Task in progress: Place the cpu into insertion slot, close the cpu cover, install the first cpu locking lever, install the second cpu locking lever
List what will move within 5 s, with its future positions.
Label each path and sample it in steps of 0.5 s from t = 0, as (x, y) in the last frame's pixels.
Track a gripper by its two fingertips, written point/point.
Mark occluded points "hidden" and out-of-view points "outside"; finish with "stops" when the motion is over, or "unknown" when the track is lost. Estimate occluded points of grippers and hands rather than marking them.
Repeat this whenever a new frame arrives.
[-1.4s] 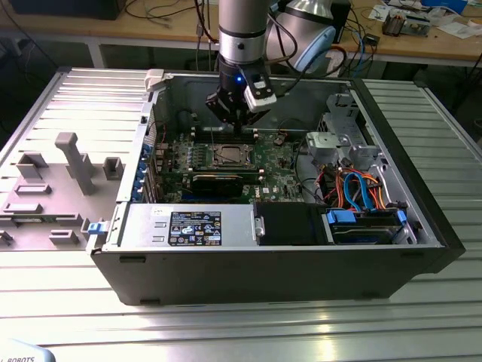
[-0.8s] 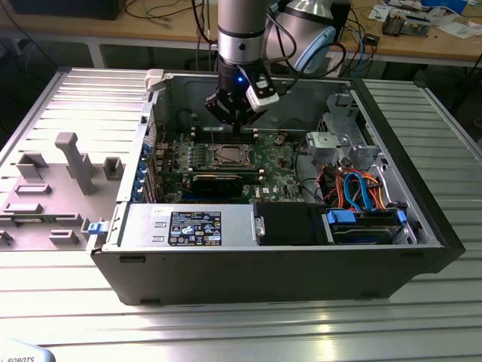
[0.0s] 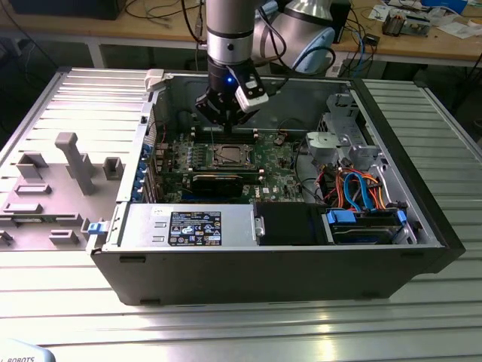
thin metal cpu locking lever: (212, 134) (212, 134) (212, 134) (212, 134) (212, 134) (212, 134) (212, 134) (212, 134) (213, 134) (216, 134) (224, 136)
gripper: (229, 137)/(228, 137) (220, 138)/(220, 138) (216, 138)/(216, 138) (207, 137)/(207, 137) (205, 137)/(205, 137) (204, 136)/(204, 136) (204, 133)/(204, 133) (204, 131)/(204, 131) (208, 128)/(208, 128) (211, 128)/(211, 128) (212, 128)/(212, 128)

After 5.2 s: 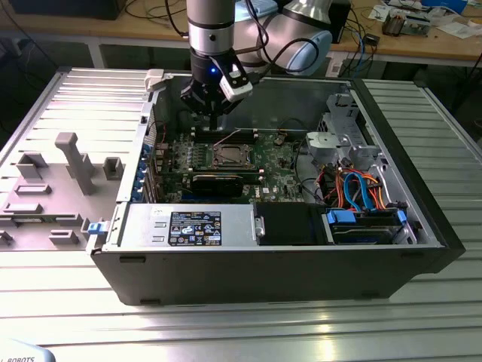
gripper: (213, 128)/(213, 128) (215, 129)/(215, 129) (217, 132)/(217, 132) (219, 132)/(219, 132) (221, 132)/(221, 132) (222, 132)/(222, 132) (224, 132)/(224, 132) (226, 133)/(225, 133) (228, 133)/(228, 133) (231, 134)/(231, 134) (233, 135)/(232, 135)

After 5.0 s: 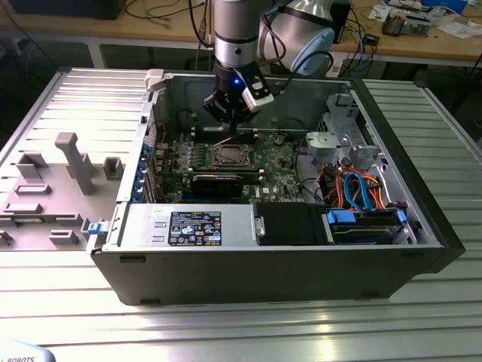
gripper: (233, 135)/(232, 135) (234, 136)/(233, 136) (235, 138)/(234, 138) (236, 140)/(236, 140) (237, 142)/(237, 142) stops

